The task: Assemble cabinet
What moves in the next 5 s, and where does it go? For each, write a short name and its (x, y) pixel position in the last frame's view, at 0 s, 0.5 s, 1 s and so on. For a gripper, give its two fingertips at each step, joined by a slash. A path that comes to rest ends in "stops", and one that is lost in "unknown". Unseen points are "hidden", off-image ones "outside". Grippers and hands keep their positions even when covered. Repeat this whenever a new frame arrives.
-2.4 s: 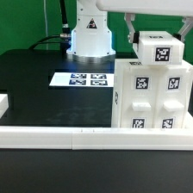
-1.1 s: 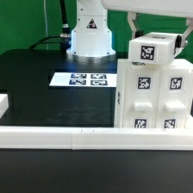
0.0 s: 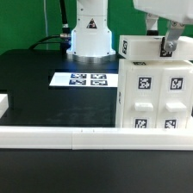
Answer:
gripper: (153, 41)/(167, 49) (158, 42)/(166, 49) (161, 31)/(176, 38) (159, 29)/(182, 34) (152, 29)/outside (148, 30)/outside (145, 30)/outside (144, 32)/(185, 28) (154, 37)/(172, 32) (155, 41)/(160, 35) (152, 50)/(158, 43)

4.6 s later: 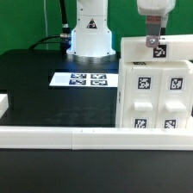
white cabinet top block: (159, 48) (159, 48) (158, 49) (158, 50) (160, 50) (160, 50) (156, 50) stops
gripper: (154, 44)/(158, 37) (152, 49)/(157, 43) (150, 49)/(156, 44) (145, 48)/(161, 45) (140, 47)/(170, 46) (139, 47)/(174, 48) (141, 46)/(176, 49) (148, 46)/(176, 49) (156, 46)/(173, 50) (155, 44)/(177, 49) (159, 34)/(185, 36)

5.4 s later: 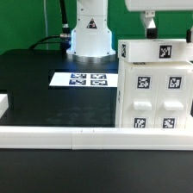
gripper: (153, 38)/(191, 41) (150, 32)/outside (148, 35)/outside (147, 37)/(191, 33) (149, 37)/(183, 33) (154, 37)/(169, 34) (160, 38)/(159, 34) (159, 46)/(148, 41) (157, 48)/(148, 43) (154, 47)/(148, 44) (148, 47)/(153, 44)

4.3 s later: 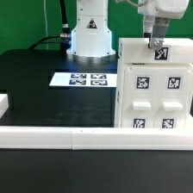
white cabinet top block: (158, 51) (157, 51) (158, 52) (160, 52) (162, 53) (161, 53) (159, 52) (161, 50) (160, 51) (157, 53) (157, 53)
white cabinet body with doors: (154, 100) (153, 100) (154, 100) (155, 101) (156, 101) (156, 101) (157, 100) (158, 99) (157, 99) (153, 100) (153, 100)
gripper: (154, 47)/(148, 43) (150, 47)/(151, 44) (144, 46)/(159, 44) (142, 46)/(169, 46) (141, 45)/(173, 47) (142, 45)/(177, 48) (148, 44)/(181, 48) (158, 43)/(183, 47) (161, 44)/(181, 47) (160, 41)/(188, 44) (162, 34)/outside

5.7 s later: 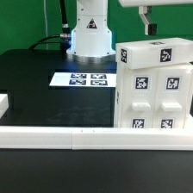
gripper: (155, 35)/outside (153, 35)/outside (153, 30)/(191, 29) (153, 32)/(176, 30) (154, 34)/(153, 31) (158, 35)/(142, 31) (160, 42)/(145, 37) (158, 51)/(143, 43) (154, 50)/(144, 45) (149, 50)/(147, 45) (143, 48)/(154, 46)

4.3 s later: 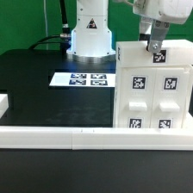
white cabinet top block: (156, 54) (156, 54) (156, 54) (159, 56) (160, 56) (158, 55) (156, 55) (156, 55) (158, 54) (160, 53) (159, 53)
white cabinet body with doors: (151, 100) (151, 101) (151, 101) (151, 101) (151, 101) (152, 101) (153, 101) (154, 100) (156, 99) (155, 98) (153, 97)
gripper: (152, 50)/(144, 45) (146, 49)/(151, 46) (139, 46)/(161, 46) (138, 46)/(166, 47) (138, 45)/(171, 48) (140, 45)/(174, 49) (144, 45)/(176, 50) (149, 45)/(177, 50) (157, 45)/(175, 50) (165, 45)/(172, 50) (169, 45)/(172, 50)

